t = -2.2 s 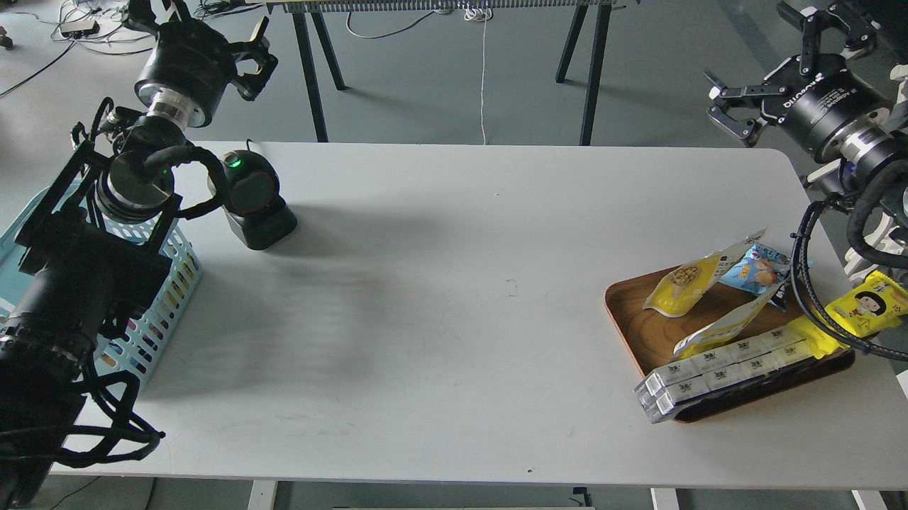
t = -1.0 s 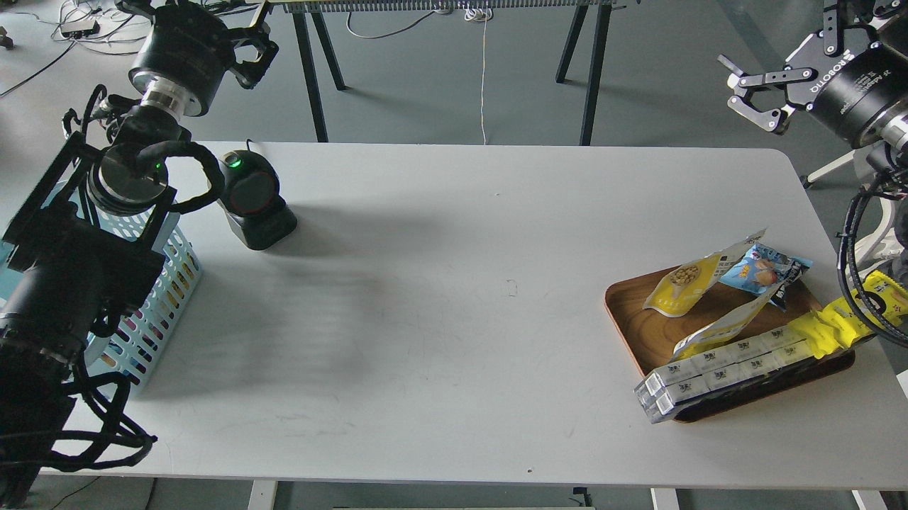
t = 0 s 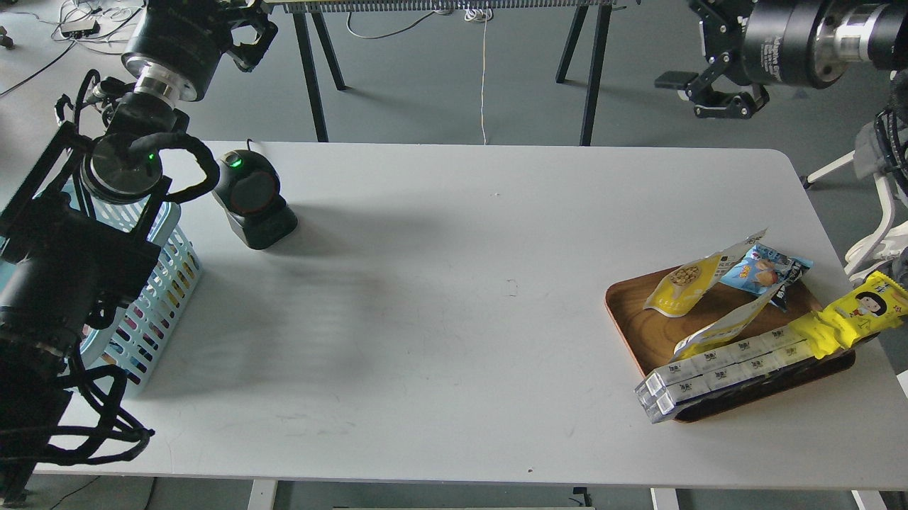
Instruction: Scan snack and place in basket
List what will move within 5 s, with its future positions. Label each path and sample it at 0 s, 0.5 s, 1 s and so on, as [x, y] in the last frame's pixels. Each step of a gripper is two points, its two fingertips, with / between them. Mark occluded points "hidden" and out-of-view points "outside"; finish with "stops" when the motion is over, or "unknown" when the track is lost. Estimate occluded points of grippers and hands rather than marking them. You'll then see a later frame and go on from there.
yellow and white snack pouch: [695, 279] [695, 279] [695, 279] [695, 279] [695, 279] [695, 279] [695, 271] [693, 230] [640, 171] [527, 154] [493, 166]
robot's right gripper: outside/[662, 69] [691, 156]/[741, 219] [708, 191]/[755, 252] [696, 207]/[736, 264] [708, 230]/[731, 266] [710, 256]/[710, 257] [708, 252]/[708, 253] [709, 205]/[709, 205] [664, 126]/[664, 126] [515, 115]/[515, 115] [495, 129]/[495, 129]

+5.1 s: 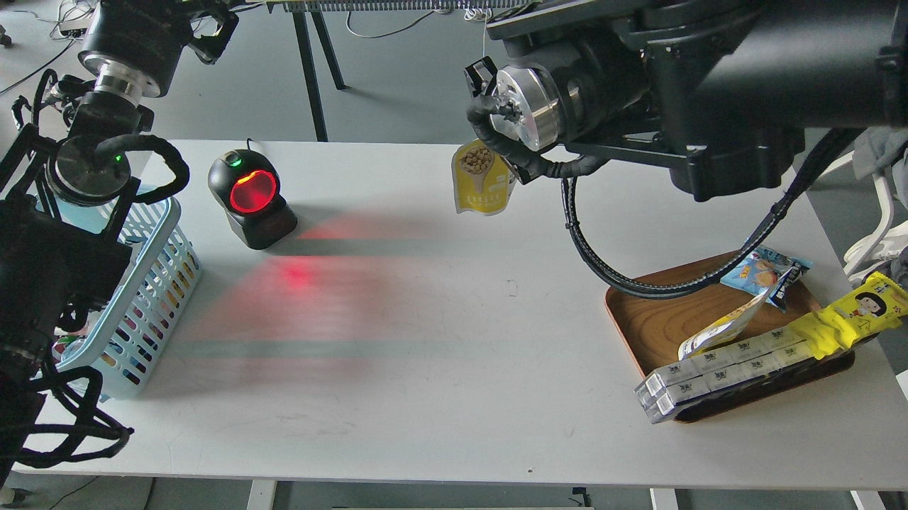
yellow and white snack pouch: [485, 169] [464, 204] [462, 246] [453, 258] [440, 262] stops
robot's left gripper: outside outside outside outside outside outside outside outside outside [274, 60]/[217, 54] [384, 126]/[321, 101]
robot's right gripper: [492, 131]/[492, 131] [470, 176]/[470, 176] [474, 217]/[474, 217] [463, 227]/[463, 228] [447, 234]/[454, 245] [435, 188]/[463, 247] [389, 138]/[421, 203] outside/[568, 34] outside/[778, 34] [865, 33]/[786, 83] [856, 46]/[780, 95]

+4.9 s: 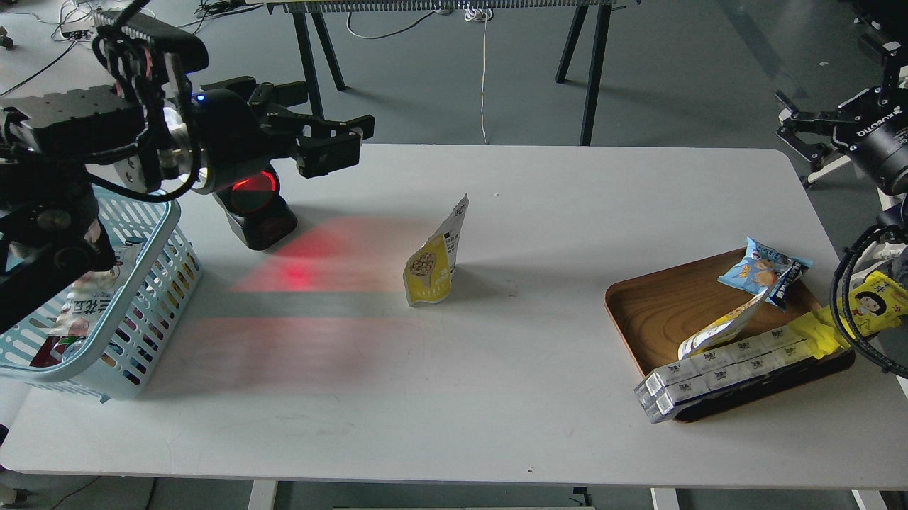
yellow and white snack pouch: [436, 261] [436, 261] [436, 261] [436, 261] [437, 261] [446, 258] [446, 241] [421, 220] [397, 209] [384, 200] [391, 185]
robot's left gripper: [366, 125]/[303, 98] [439, 180]/[379, 145] [457, 219]/[400, 185] [456, 242]/[403, 211] [455, 252]/[435, 239] [443, 246]/[442, 246] [440, 223]/[440, 223] [404, 193]/[404, 193] [364, 190]/[364, 190] [373, 174]/[373, 174] [376, 161]/[376, 161]
robot's right gripper: [857, 44]/[780, 93] [854, 55]/[779, 103] [832, 63]/[760, 110] [829, 77]/[759, 123] [828, 85]/[759, 130] [819, 87]/[751, 132] stops

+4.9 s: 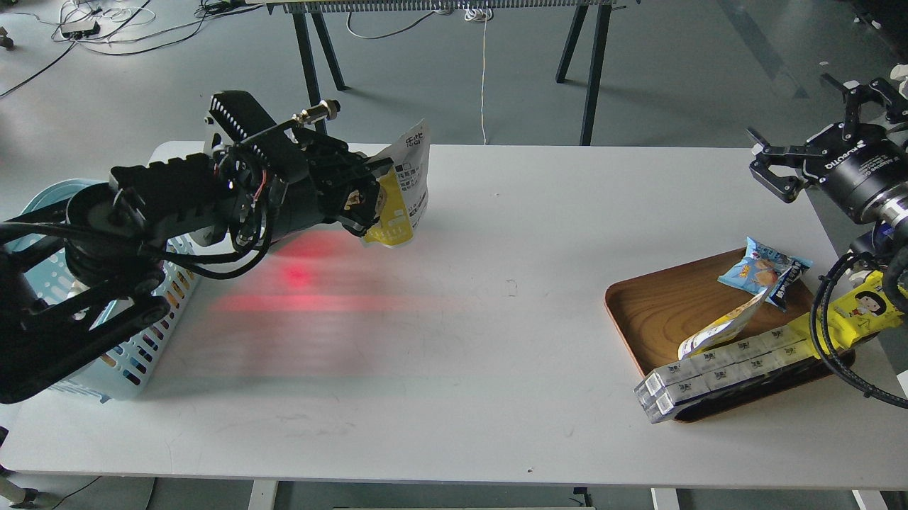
yellow and white snack pouch: [396, 186] [370, 184] [372, 199] [373, 212] [348, 211] [327, 218] [342, 215] [368, 198] [339, 187] [268, 115] [127, 106]
robot's left gripper: [379, 163]/[379, 162] [354, 160]/[353, 160] [355, 168]/[354, 167] [360, 187]/[359, 187] [335, 181]/[334, 180] [313, 194]/[313, 193] [322, 188]/[321, 187] [357, 171]/[356, 170] [339, 173]/[338, 171] [248, 51]/[246, 50] outside

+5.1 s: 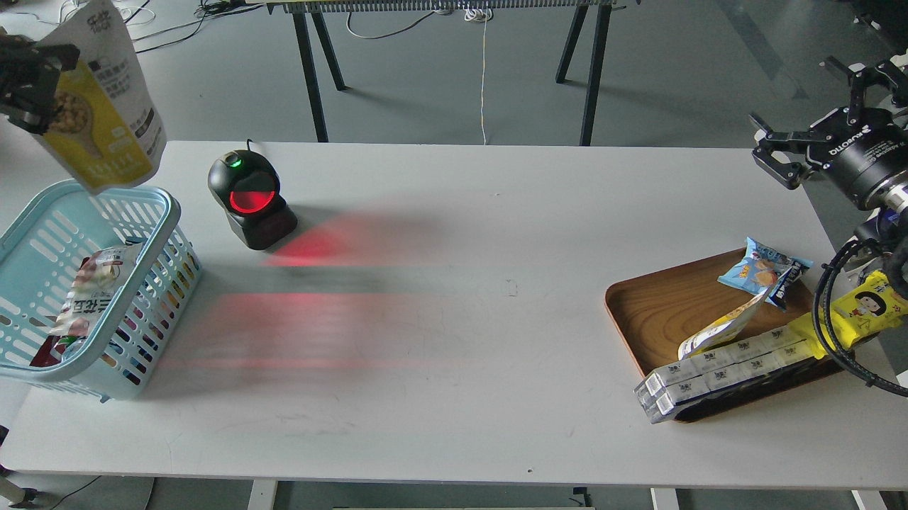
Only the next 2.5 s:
yellow and white snack pouch: [95, 103] [86, 219] [99, 288] stops
robot's left gripper: [71, 40]/[68, 38] outside outside [115, 35]/[48, 28] outside outside
robot's right gripper: [825, 65]/[754, 114] [817, 59]/[747, 110] [812, 59]/[743, 110] [808, 44]/[738, 97] [797, 41]/[729, 98] [810, 33]/[740, 91]

